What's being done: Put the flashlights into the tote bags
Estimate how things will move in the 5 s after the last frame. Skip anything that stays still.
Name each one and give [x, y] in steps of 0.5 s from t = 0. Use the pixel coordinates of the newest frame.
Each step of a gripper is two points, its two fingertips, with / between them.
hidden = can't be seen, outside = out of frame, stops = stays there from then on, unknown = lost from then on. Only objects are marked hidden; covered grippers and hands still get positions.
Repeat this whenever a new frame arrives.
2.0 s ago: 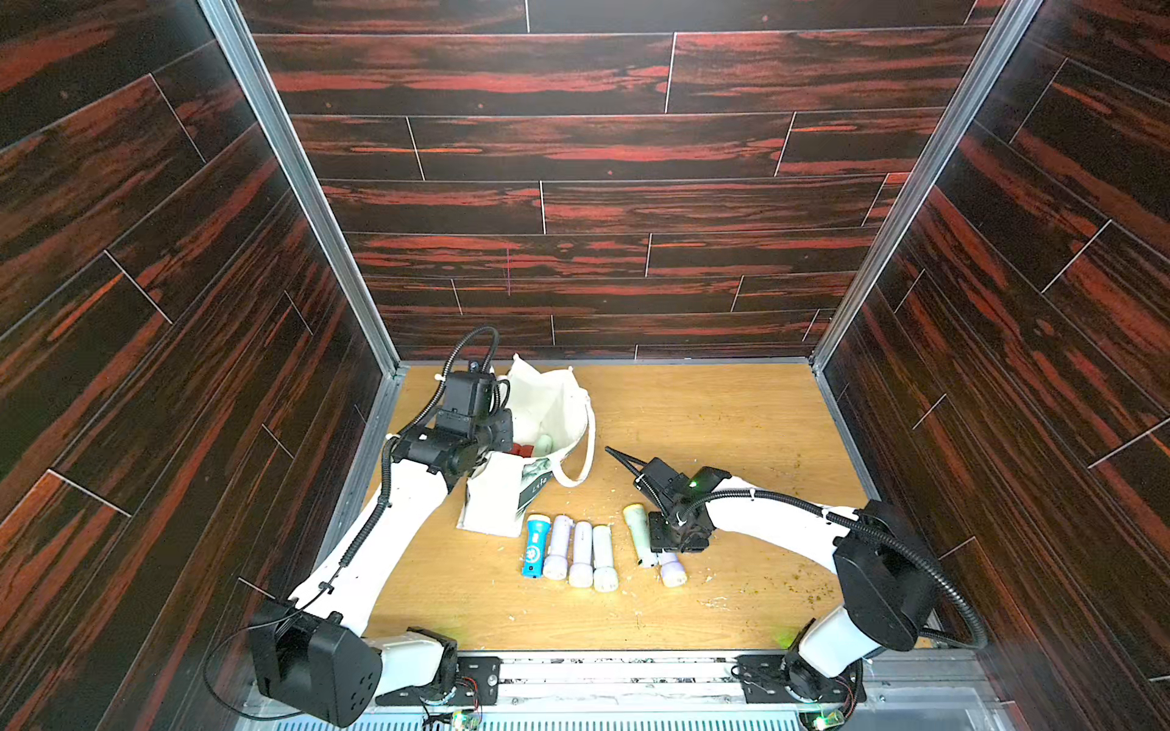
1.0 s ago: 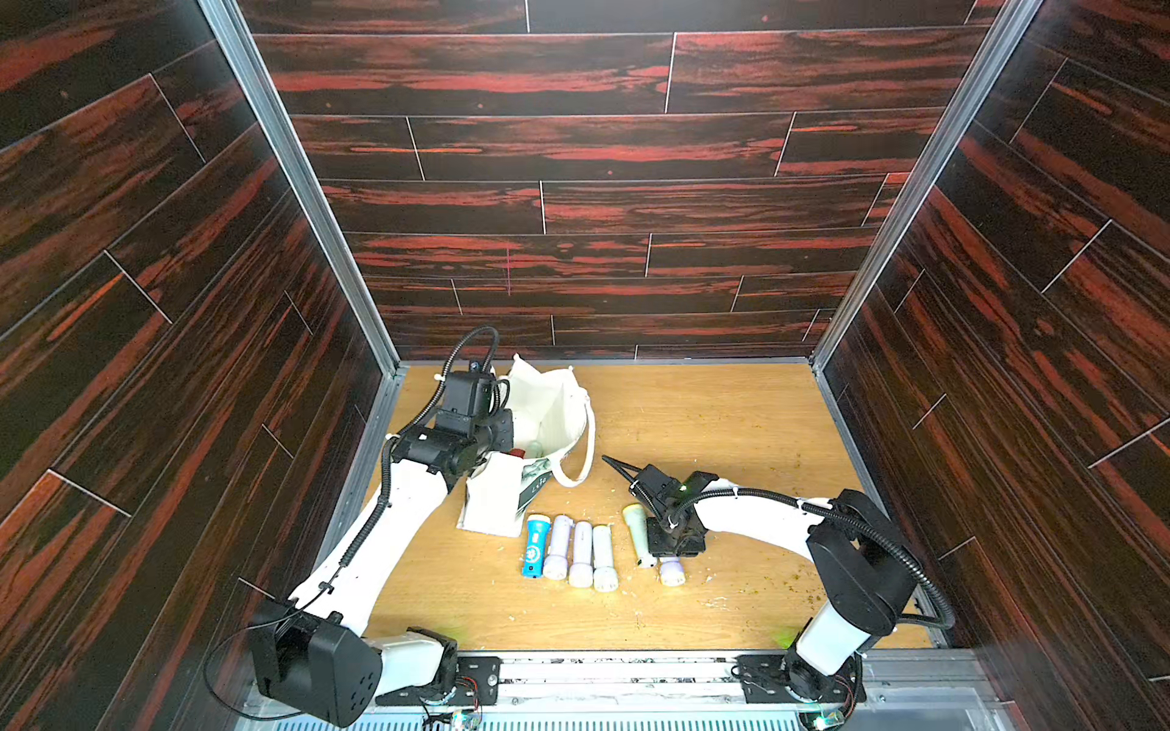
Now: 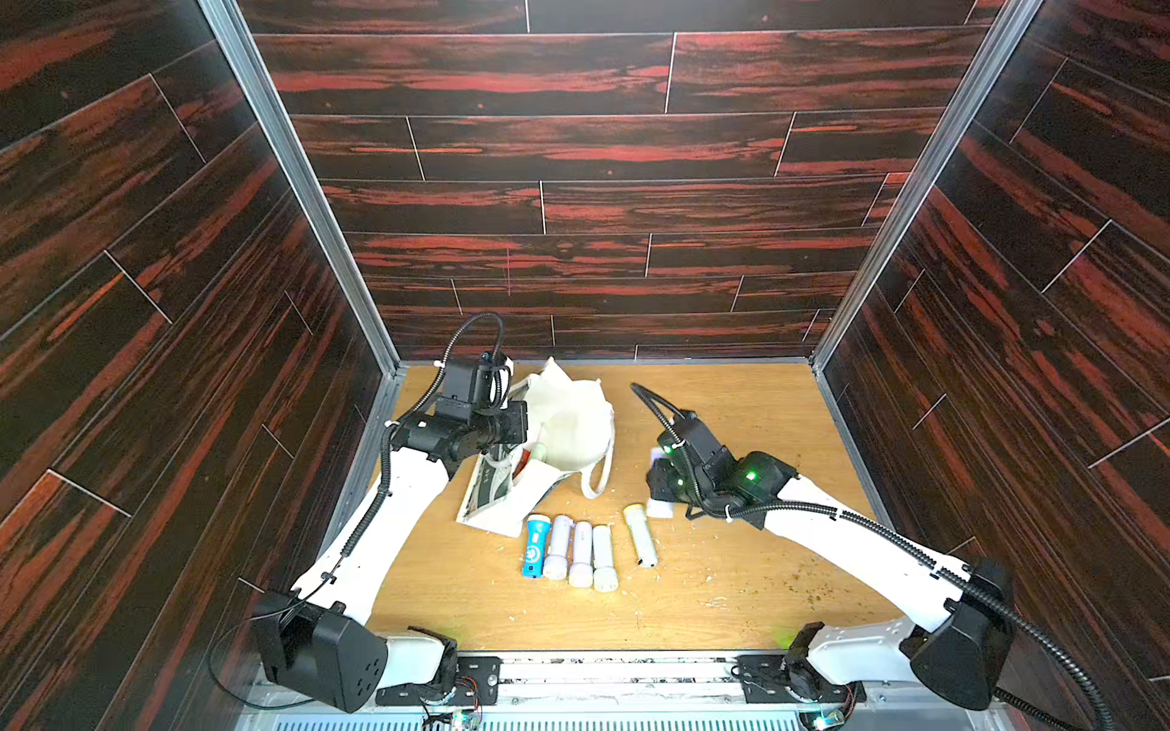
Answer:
lavender flashlight: [660, 482] [614, 431] [574, 429] [558, 444] [554, 451] hidden hidden hidden [556, 462] [547, 457] [537, 454]
robot's left gripper: [523, 418]/[526, 418] [538, 414]/[540, 413] [539, 413]/[541, 413] [539, 411]/[542, 410] [541, 409]/[543, 408] [542, 409]/[545, 408] [543, 410]/[545, 409] [543, 411]/[545, 410] [543, 416]/[545, 415] [528, 417]/[530, 416] [498, 422]/[501, 422]
robot's right gripper: [648, 478]/[665, 480] [600, 429]/[616, 429] [563, 429]/[578, 425] [547, 448]/[561, 446] [534, 452]/[548, 452] [529, 457]/[542, 458] [534, 462]/[550, 465] [530, 461]/[560, 464] [539, 439]/[575, 440] [575, 425]/[611, 423] [624, 492]/[653, 491]

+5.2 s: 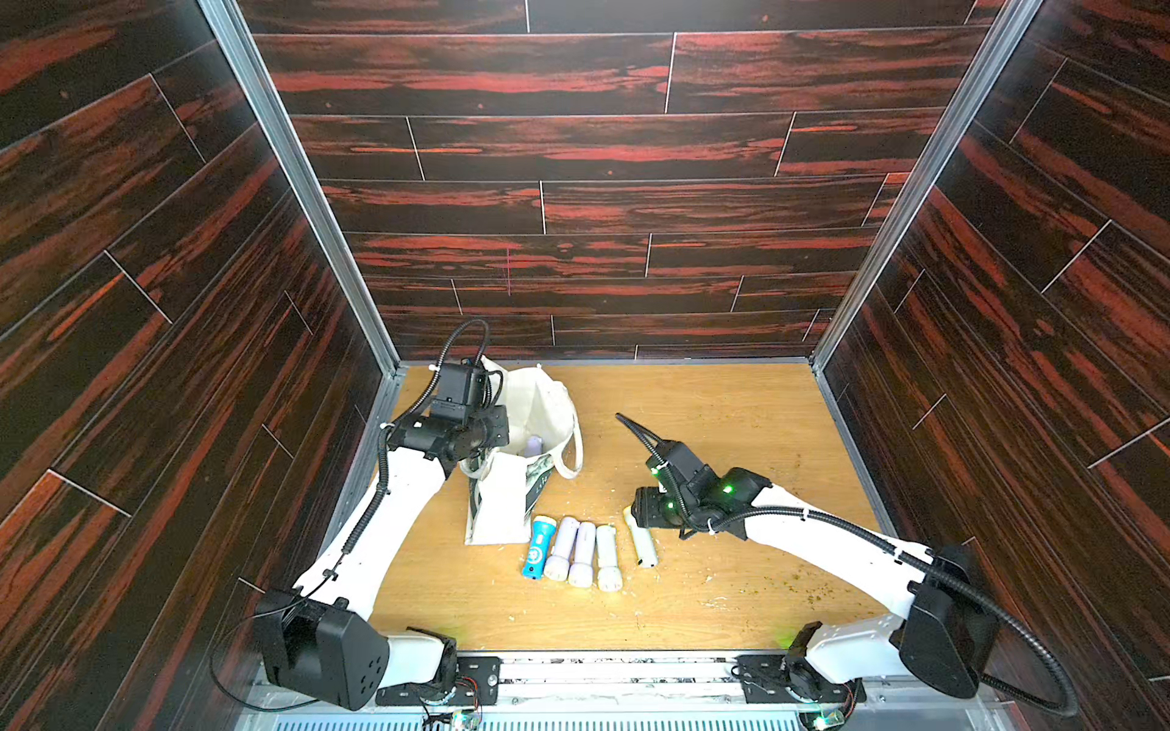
cream printed tote bag: [519, 450] [519, 450] [519, 450] [519, 450] [521, 449] [531, 448] [541, 450] [551, 454] stops
lavender flashlight: [534, 453] [534, 453] [534, 453] [534, 453] [535, 454] [543, 456] [552, 459] [562, 463] [565, 465] [563, 466] hidden
pale green flashlight with yellow rim: [640, 535] [640, 535] [640, 535] [640, 535] [643, 529] [648, 497] [632, 463] [605, 438] [588, 444] [578, 452] [572, 455]
robot's left gripper: [492, 424]/[495, 423] [491, 424]/[494, 423] [494, 425]/[497, 424] [498, 425]/[500, 424] [499, 424]/[502, 424] [521, 420]/[524, 420] [547, 423]/[549, 423] [555, 426]/[557, 425] stops
robot's right gripper: [632, 512]/[660, 512] [628, 531]/[656, 530] [631, 537]/[654, 536] [629, 538]/[649, 537] [635, 529]/[652, 528] [642, 499]/[659, 500] [620, 454]/[636, 454] [591, 434]/[605, 432] [577, 445]/[591, 444] [566, 459]/[579, 458] [560, 459]/[573, 459]

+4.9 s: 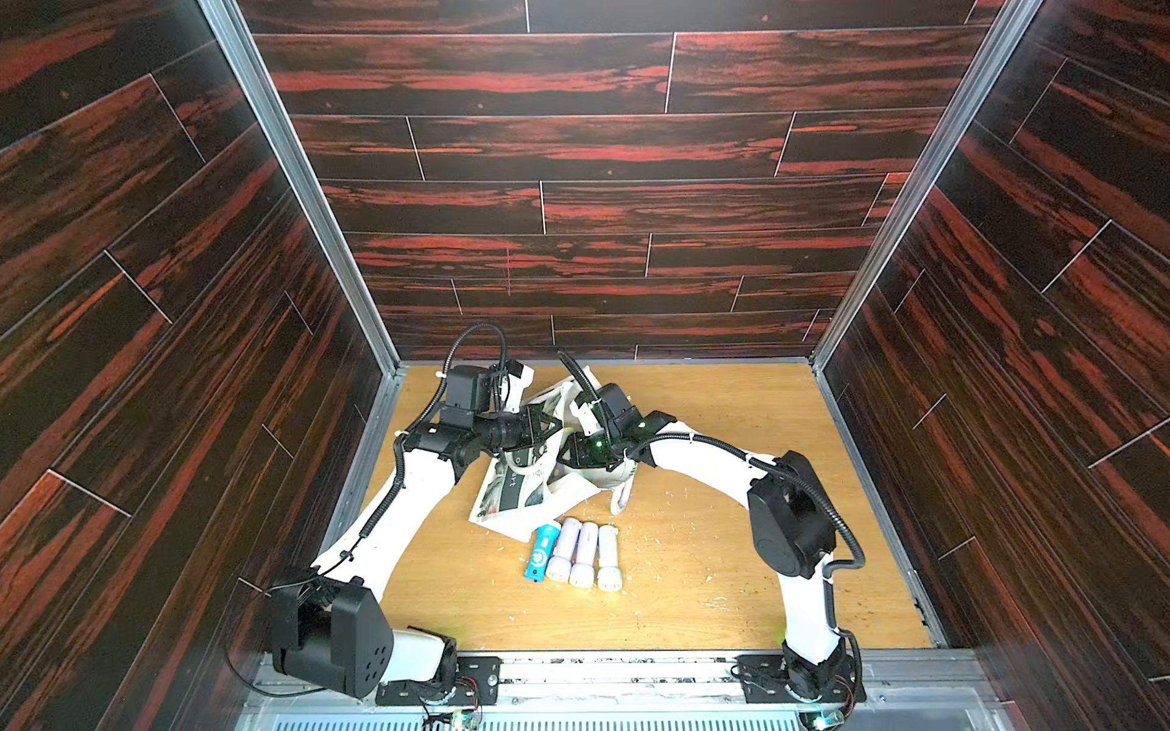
cream printed tote bag: [550, 457] [550, 455] [550, 455] [549, 452] [538, 448] [528, 446] stops
pale green flashlight with yellow rim: [572, 455] hidden hidden [574, 451] [562, 443] [549, 438] stops
robot's left gripper: [561, 426]/[563, 425] [561, 426]/[562, 425] [561, 427]/[562, 426] [548, 425]/[550, 425] [513, 422]/[515, 422] [487, 424]/[490, 424] [491, 426]/[494, 426] stops
robot's right gripper: [559, 458]/[572, 458] [562, 459]/[576, 460] [557, 456]/[586, 458] [567, 433]/[601, 433] [593, 452]/[630, 449] [600, 522]/[634, 521] [598, 544]/[629, 546] [599, 551]/[626, 551] [598, 553]/[624, 553] stops

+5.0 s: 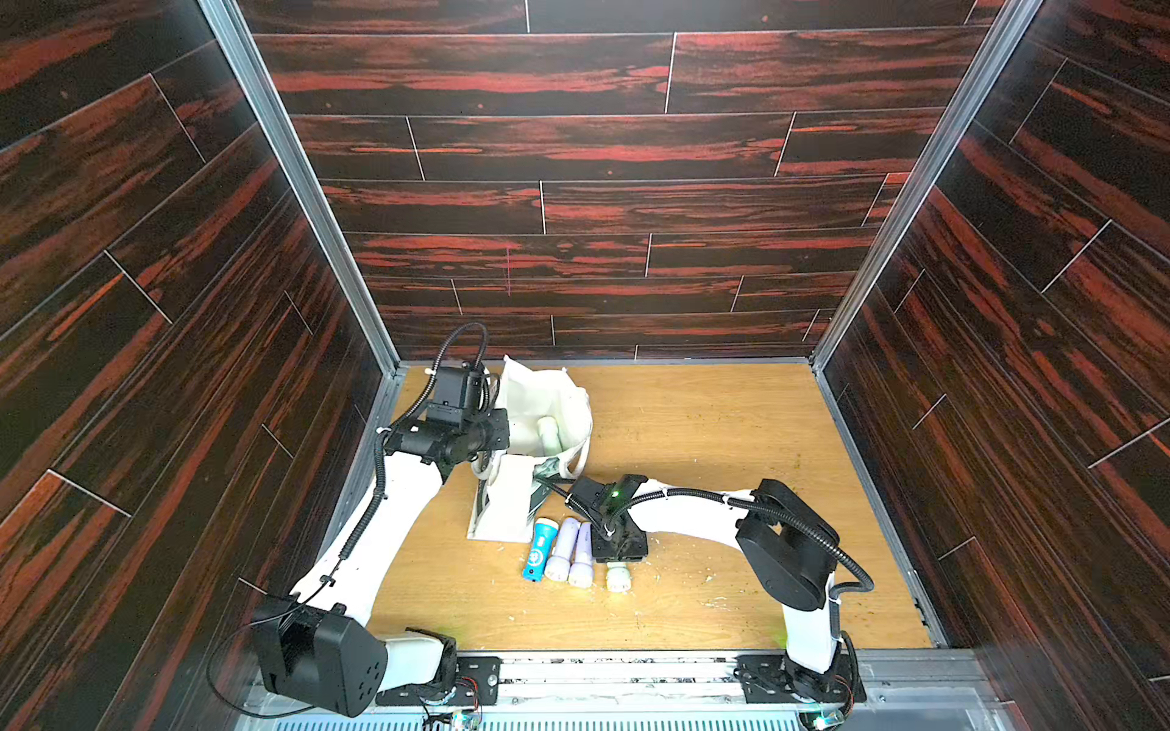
whitish green flashlight: [616, 559] [621, 558] [623, 533] [629, 487] [634, 442] [605, 424] [589, 432] [575, 444] [568, 449] [563, 451] hidden
robot's left gripper: [496, 427]/[499, 427] [500, 426]/[502, 426] [514, 425]/[516, 425] [523, 424]/[525, 424] [536, 421]/[538, 420] stops
robot's right gripper: [606, 557]/[625, 557] [609, 557]/[627, 556] [609, 522]/[627, 523] [610, 485]/[627, 485] [621, 429]/[636, 431] [587, 417]/[601, 418] [575, 428]/[589, 426] [561, 444]/[574, 440] [557, 452]/[571, 449] stops

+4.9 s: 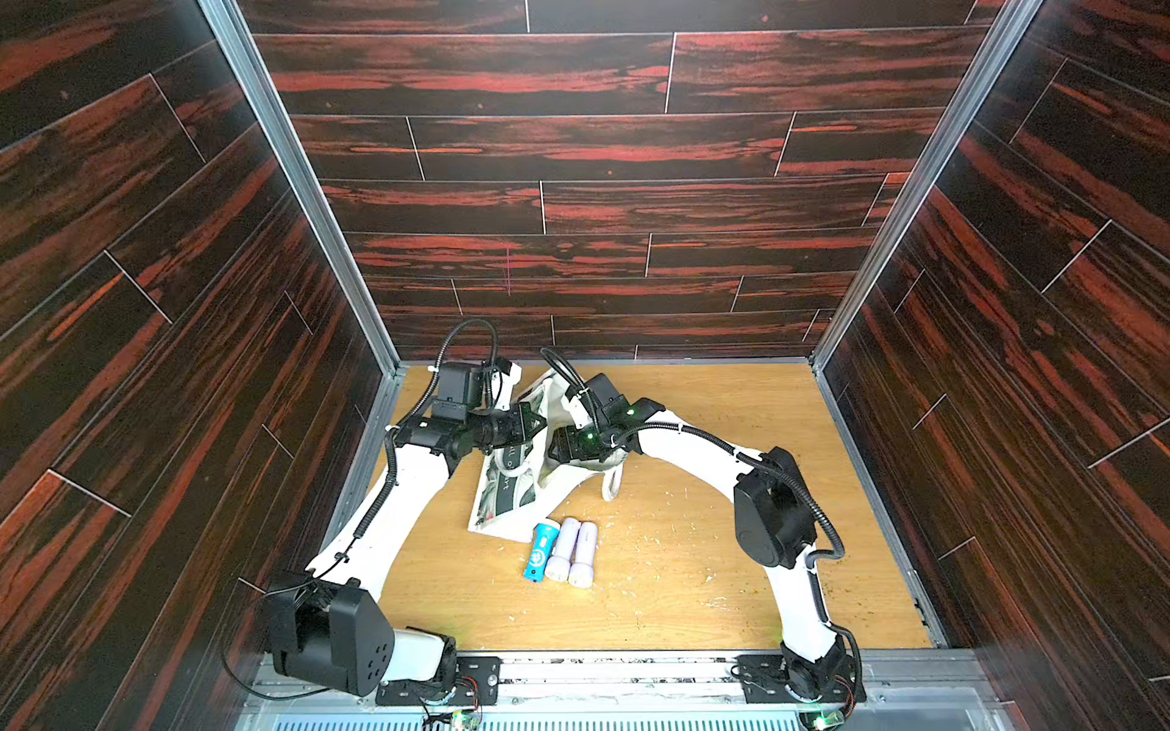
cream printed tote bag: [543, 453] [543, 453] [540, 450] [532, 454] [526, 456] stops
pale green flashlight with yellow rim: hidden hidden [559, 442] [555, 452] [549, 454] stops
lavender flashlight: [583, 554] [583, 554] [583, 554] [583, 554] [583, 554] [583, 554] [583, 554] [585, 554] [591, 555] [596, 548] [604, 509]
robot's left gripper: [544, 423]/[546, 423] [542, 423]/[544, 423] [521, 424]/[524, 424] [508, 426]/[510, 426] [496, 429]/[499, 429] [482, 429]/[485, 429] [471, 429]/[474, 429] [471, 429]/[473, 429] [472, 430]/[475, 429] [476, 430]/[478, 430] [491, 427]/[493, 427]
robot's right gripper: [550, 453]/[575, 451] [554, 449]/[585, 445] [578, 413]/[617, 410] [584, 490]/[618, 488] [586, 523]/[624, 522] [586, 542]/[620, 542] [573, 548]/[602, 548] [578, 554]/[603, 553] [581, 557]/[602, 557] [585, 556]/[602, 556] [603, 532]/[621, 533]

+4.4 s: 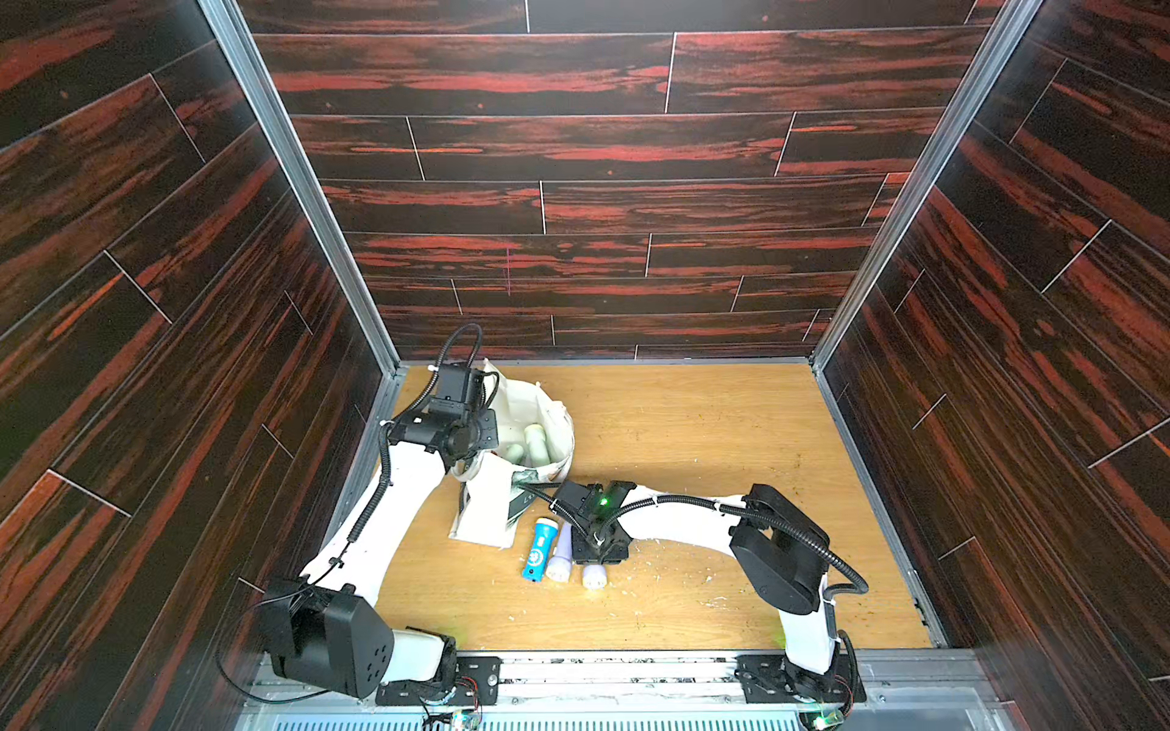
lavender flashlight: [594, 556] [603, 517] [611, 478] [607, 440] [578, 419] [557, 431] [547, 446] [541, 454] [539, 458] [537, 459] hidden
robot's left gripper: [474, 430]/[477, 430] [486, 427]/[489, 427] [504, 426]/[507, 426] [516, 427]/[518, 427] [519, 428]/[522, 428] stops
robot's right gripper: [585, 557]/[601, 557] [599, 539]/[617, 540] [607, 492]/[625, 493] [608, 437]/[625, 438] [561, 420]/[575, 419] [548, 433]/[561, 429] [543, 457]/[556, 453] [535, 463]/[547, 460] [535, 469]/[548, 466] [532, 468]/[554, 465] [527, 465]/[559, 459]

